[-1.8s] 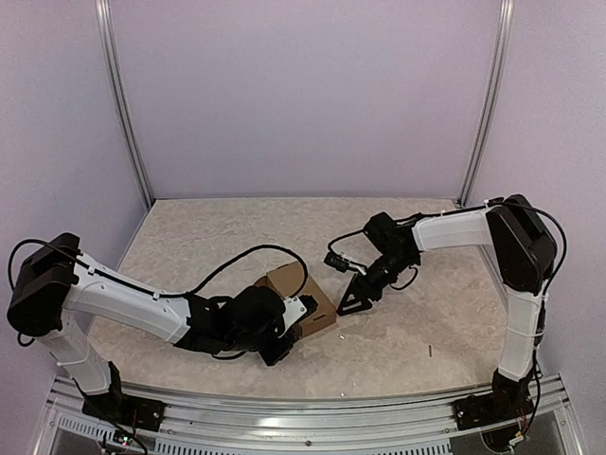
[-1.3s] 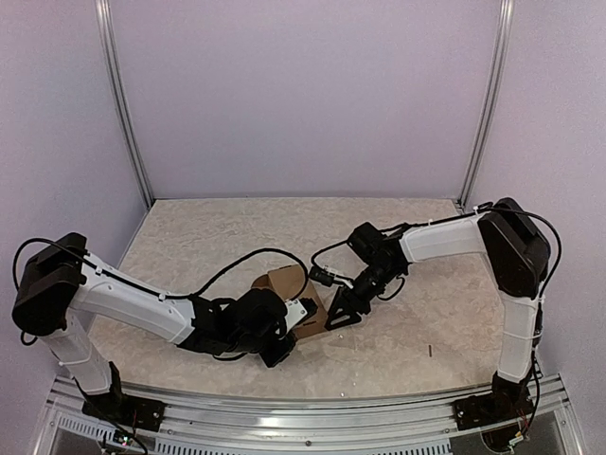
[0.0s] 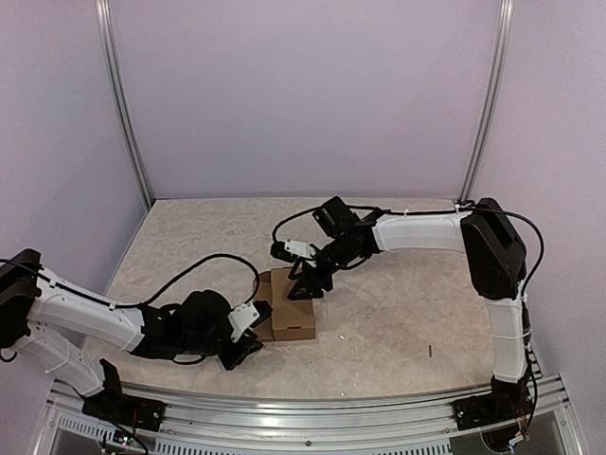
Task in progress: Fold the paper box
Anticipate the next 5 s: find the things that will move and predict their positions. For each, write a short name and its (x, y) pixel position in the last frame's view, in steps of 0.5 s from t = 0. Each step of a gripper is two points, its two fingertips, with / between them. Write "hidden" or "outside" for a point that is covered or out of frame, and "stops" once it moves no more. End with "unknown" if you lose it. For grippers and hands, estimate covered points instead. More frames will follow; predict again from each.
robot's left gripper: (256, 338)/(261, 346) (261, 342)/(264, 347) (244, 308)/(253, 319) (254, 335)/(260, 347) (271, 337)/(273, 341) (271, 336)/(272, 339) (273, 337)/(273, 337) (275, 336)/(275, 337) (281, 337)/(281, 337) (285, 335)/(285, 336) (289, 334)/(289, 334)
robot's right gripper: (291, 296)/(292, 277) (291, 299)/(292, 280) (291, 300)/(291, 280) (291, 300)/(291, 281) (289, 300)/(290, 281) (289, 300)/(289, 281) (289, 300)/(289, 282) (289, 299)/(290, 280) (301, 282)/(309, 263) (298, 297)/(308, 287) (297, 297)/(307, 288)

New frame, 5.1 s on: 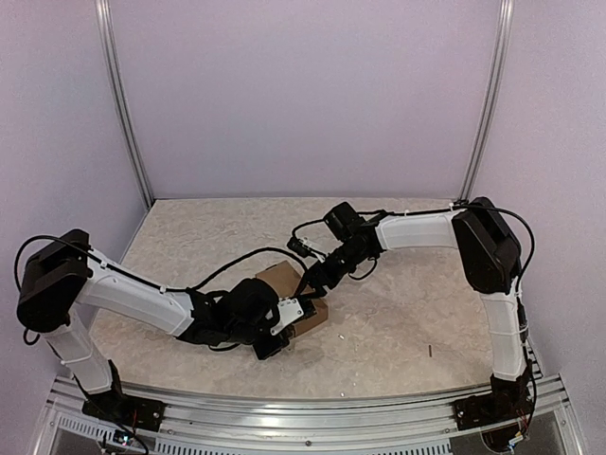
robot's left gripper: (290, 333)/(290, 334) (293, 331)/(293, 331) (291, 330)/(292, 332) (275, 334)/(281, 342) (283, 347)/(288, 354) (286, 348)/(287, 348) (287, 346)/(288, 348) (292, 342)/(292, 342) (295, 338)/(295, 338) stops

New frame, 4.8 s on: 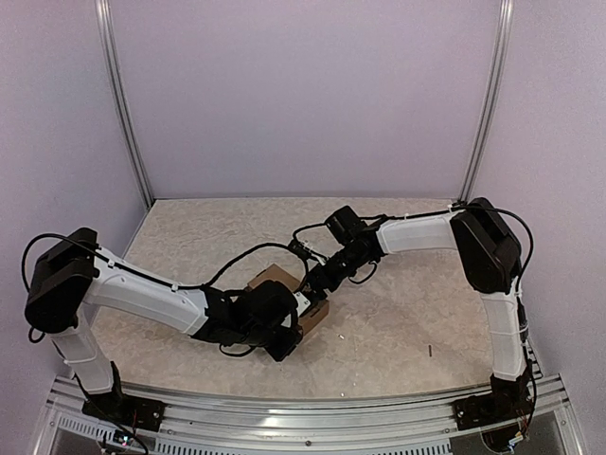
robot's left gripper: (296, 337)/(296, 337) (294, 336)/(294, 336) (295, 335)/(296, 335) (297, 333)/(297, 333) (299, 331)/(300, 332) (298, 331)/(299, 332) (293, 327)/(297, 332) (265, 310)/(277, 321) (232, 299)/(246, 306) (236, 298)/(242, 300) (245, 302)/(246, 303)
robot's right gripper: (296, 300)/(305, 291) (305, 305)/(313, 296) (305, 305)/(313, 297) (305, 304)/(313, 297) (304, 304)/(312, 296) (304, 303)/(313, 296) (304, 304)/(312, 296) (305, 307)/(313, 299) (305, 308)/(313, 300) (307, 309)/(315, 301) (301, 288)/(310, 277)

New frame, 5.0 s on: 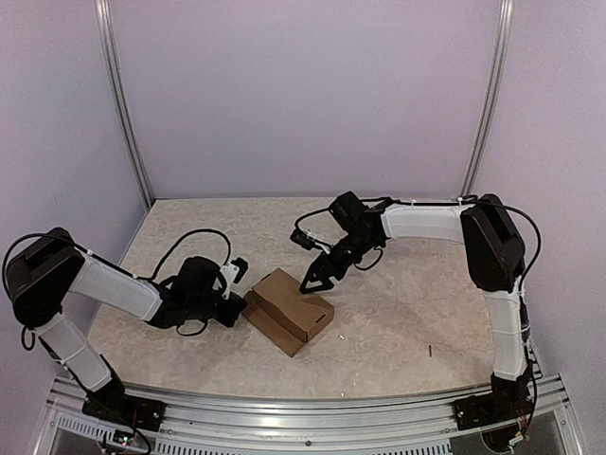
robot's left gripper: (244, 303)/(246, 304) (249, 300)/(249, 300) (250, 300)/(250, 300) (251, 297)/(251, 297) (250, 295)/(250, 295) (250, 293)/(250, 293) (249, 291)/(249, 291) (248, 289)/(248, 290) (245, 278)/(252, 283) (273, 305)/(281, 316) (289, 340)/(294, 349)
robot's right gripper: (303, 290)/(312, 279) (294, 287)/(304, 278) (293, 288)/(303, 280) (292, 288)/(301, 280) (288, 290)/(294, 279) (287, 289)/(291, 277) (287, 290)/(290, 277) (287, 290)/(289, 277) (294, 292)/(297, 281) (308, 296)/(309, 285) (310, 306)/(313, 294)

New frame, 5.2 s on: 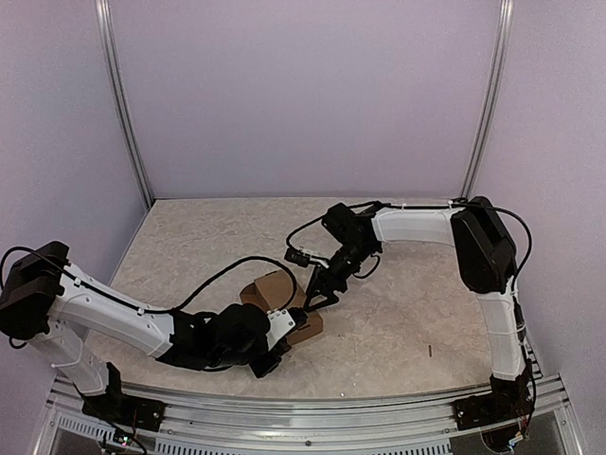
brown cardboard box: (282, 310) (278, 311) (276, 310) (275, 309) (274, 308) (273, 308) (271, 310) (269, 312) stops
robot's left gripper: (285, 342)/(290, 349) (279, 347)/(281, 350) (278, 347)/(278, 347) (273, 343)/(273, 343) (272, 339)/(272, 339) (281, 336)/(281, 336) (289, 335)/(290, 335) (279, 307)/(289, 317) (237, 331)/(246, 337) (254, 354)/(262, 361) (279, 345)/(286, 350)
robot's right gripper: (306, 309)/(308, 296) (300, 314)/(303, 302) (299, 313)/(302, 302) (297, 312)/(300, 301) (296, 311)/(300, 301) (295, 311)/(299, 300) (294, 311)/(298, 298) (292, 314)/(296, 301) stops

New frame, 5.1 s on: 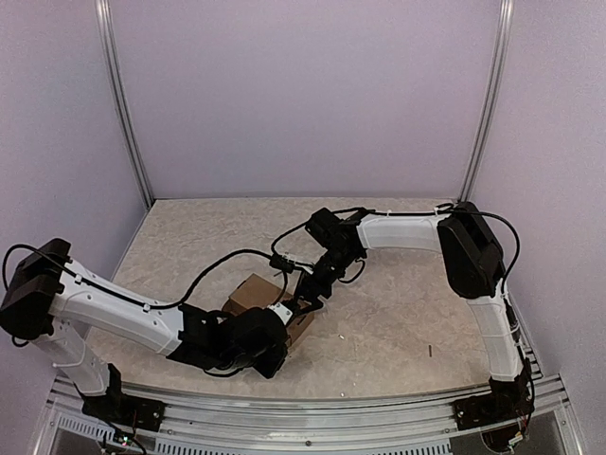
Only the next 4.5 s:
robot's left gripper: (279, 345)/(286, 350) (279, 348)/(284, 352) (281, 351)/(281, 351) (282, 349)/(282, 349) (288, 342)/(288, 342) (291, 337)/(291, 337) (291, 335)/(291, 335) (283, 319)/(290, 325) (237, 332)/(249, 339) (250, 330)/(264, 337)

